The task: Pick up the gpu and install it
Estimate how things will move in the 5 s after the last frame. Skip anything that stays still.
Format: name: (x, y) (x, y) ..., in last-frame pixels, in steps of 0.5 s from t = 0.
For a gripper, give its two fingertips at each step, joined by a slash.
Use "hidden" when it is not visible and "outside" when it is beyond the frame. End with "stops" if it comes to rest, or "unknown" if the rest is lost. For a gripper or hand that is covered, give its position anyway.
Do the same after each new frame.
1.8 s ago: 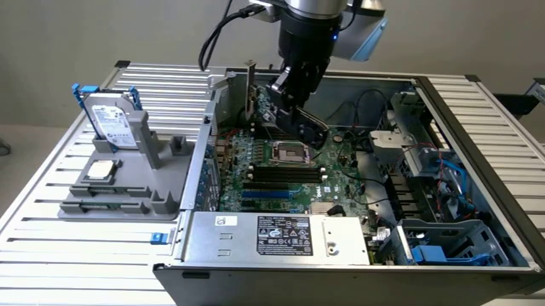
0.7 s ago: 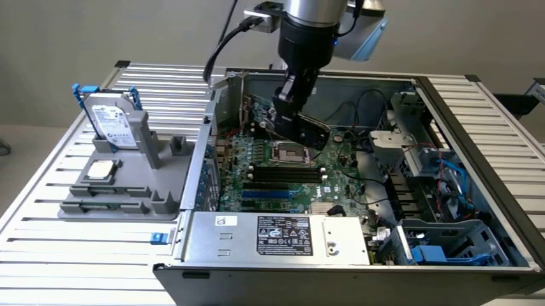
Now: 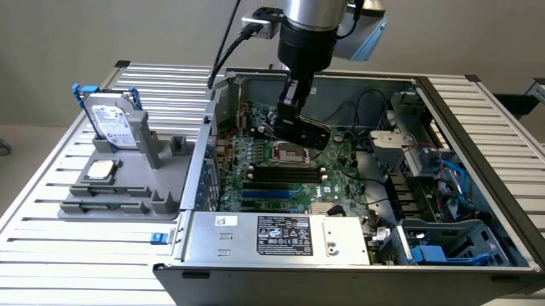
graphics card with black cooler: (284, 122) (284, 125) (284, 127) (284, 128) (284, 129) (284, 131) (282, 133) (280, 135) (278, 137) (276, 139) (271, 142)
gripper: (291, 124)/(289, 130) (291, 126)/(289, 132) (291, 127)/(290, 133) (291, 128)/(290, 134) (291, 129)/(290, 135) (291, 130)/(291, 137) (290, 132)/(290, 139) (288, 134)/(288, 141) (286, 136)/(286, 143) (284, 138)/(284, 145) (278, 140)/(278, 147)

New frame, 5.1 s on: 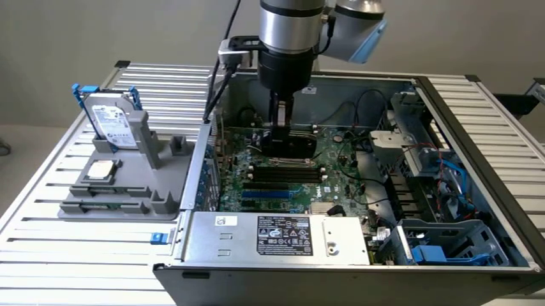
graphics card with black cooler: (270, 143) (268, 145) (267, 147) (267, 149) (267, 151) (267, 153) (268, 156) (268, 158) (269, 161) (269, 164) (271, 166)
gripper: (277, 141)/(277, 148) (275, 143)/(275, 150) (275, 146)/(275, 153) (275, 150)/(275, 157) (275, 151)/(275, 158) (275, 152)/(275, 159) (275, 155)/(275, 162) (275, 157)/(275, 164) (275, 159)/(276, 167) (276, 163)/(276, 170) (277, 165)/(277, 173)

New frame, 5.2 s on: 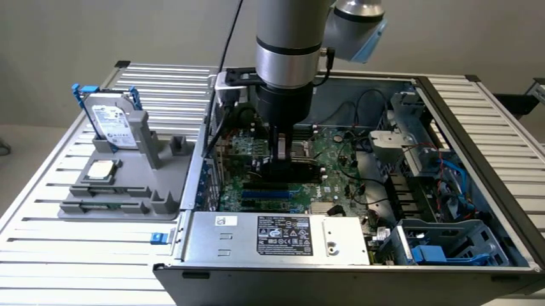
graphics card with black cooler: (272, 167) (271, 169) (269, 170) (266, 171) (265, 172) (265, 173) (264, 174) stops
gripper: (277, 166)/(277, 173) (277, 167)/(277, 175) (275, 168)/(275, 176) (274, 169)/(274, 176) (273, 170)/(274, 177) (273, 171)/(273, 178) (273, 172)/(273, 180) stops

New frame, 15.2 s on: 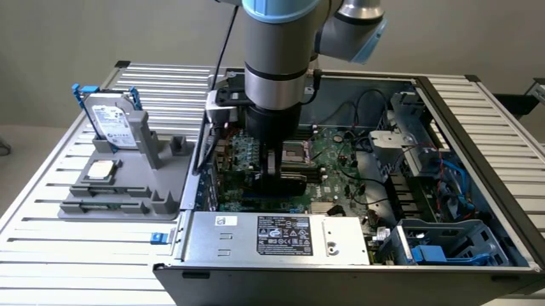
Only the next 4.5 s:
gripper: (268, 172)/(269, 189) (268, 168)/(269, 185) (268, 164)/(268, 181) stops

